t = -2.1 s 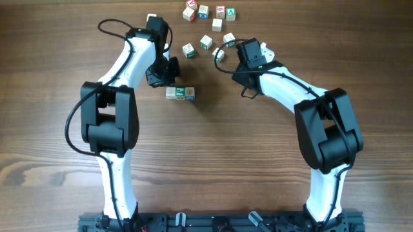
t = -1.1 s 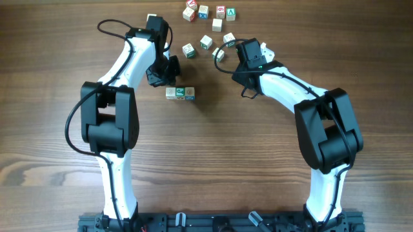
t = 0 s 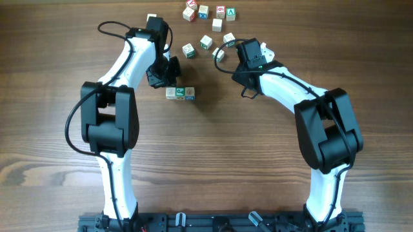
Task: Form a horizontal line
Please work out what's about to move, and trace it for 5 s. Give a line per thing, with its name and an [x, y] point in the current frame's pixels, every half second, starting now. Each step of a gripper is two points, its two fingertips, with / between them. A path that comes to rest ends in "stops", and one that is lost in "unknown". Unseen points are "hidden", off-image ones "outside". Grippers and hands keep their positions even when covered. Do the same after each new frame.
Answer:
left gripper: [166, 86]/[168, 85] [166, 86]/[168, 85] [166, 85]/[168, 85] [166, 84]/[168, 84] [166, 85]/[169, 84] [166, 86]/[169, 84] [165, 82]/[167, 81] [142, 87]/[145, 85] [134, 89]/[137, 87] [143, 89]/[145, 87] [143, 89]/[146, 87]
right gripper: [234, 79]/[235, 76] [234, 79]/[235, 76] [234, 79]/[235, 76] [234, 79]/[235, 76] [234, 79]/[235, 76] [234, 79]/[235, 76] [234, 79]/[235, 76] [224, 89]/[224, 86] [212, 94]/[213, 92] [202, 95]/[203, 92] [198, 96]/[198, 93]

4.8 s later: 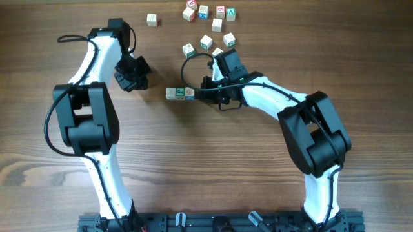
left gripper: [143, 89]/[146, 87] [143, 89]/[146, 87] [143, 89]/[146, 87] [143, 89]/[146, 87] [143, 89]/[146, 87] [143, 89]/[146, 87] [143, 89]/[146, 87] [144, 90]/[147, 88] [147, 90]/[149, 88] [149, 89]/[152, 87] [152, 89]/[155, 87]
right gripper: [199, 96]/[199, 93] [196, 97]/[196, 94] [193, 98]/[193, 96] [193, 98]/[193, 95] [192, 96]/[192, 94] [191, 95]/[191, 92] [192, 96]/[192, 94] [192, 97]/[192, 95] [190, 98]/[190, 95] stops

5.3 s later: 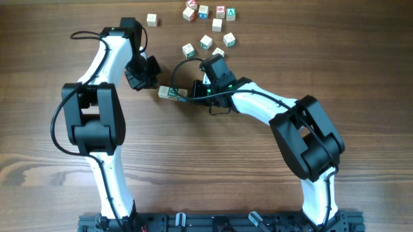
left gripper: [154, 88]/[156, 86] [154, 91]/[157, 89] [155, 93]/[158, 91] [156, 95]/[158, 93] [156, 96]/[158, 94] [156, 97]/[158, 95] stops

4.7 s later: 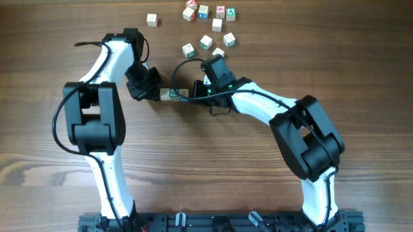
left gripper: [156, 100]/[158, 98] [154, 100]/[157, 98] [153, 101]/[156, 99] [153, 101]/[156, 99] [153, 101]/[156, 99] [137, 95]/[140, 93] [122, 96]/[125, 94] [128, 120]/[134, 121] [132, 124]/[146, 122] stops
right gripper: [190, 100]/[190, 97] [190, 100]/[190, 97] [189, 98]/[189, 95] [189, 97]/[189, 95] [188, 97]/[188, 95] [222, 91]/[224, 87] [273, 87]/[284, 83] [345, 98]/[386, 102] [350, 106]/[392, 125] [354, 106]/[395, 127] [396, 126]/[412, 126]

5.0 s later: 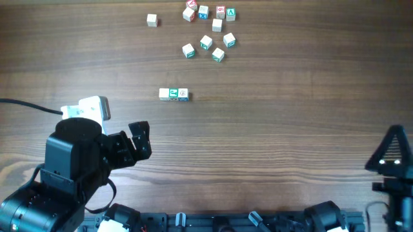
left gripper: [132, 124]/[146, 122] [132, 124]/[146, 123] [132, 124]/[146, 123] [132, 124]/[146, 123] [133, 126]/[147, 124] [132, 126]/[150, 126] [125, 123]/[153, 125] [119, 121]/[155, 125] stops
right gripper: [396, 126]/[412, 126] [331, 117]/[368, 111] [308, 113]/[344, 111] [301, 116]/[334, 117] [301, 116]/[334, 117] [301, 116]/[334, 117] [301, 116]/[334, 117] [301, 116]/[334, 117] [301, 116]/[334, 117] [301, 116]/[334, 117] [298, 117]/[331, 117]

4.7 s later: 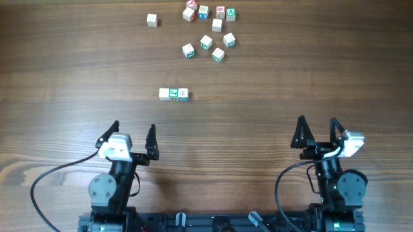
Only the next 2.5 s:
right gripper: [301, 116]/[334, 117] [296, 117]/[330, 116] [290, 119]/[326, 116] stops

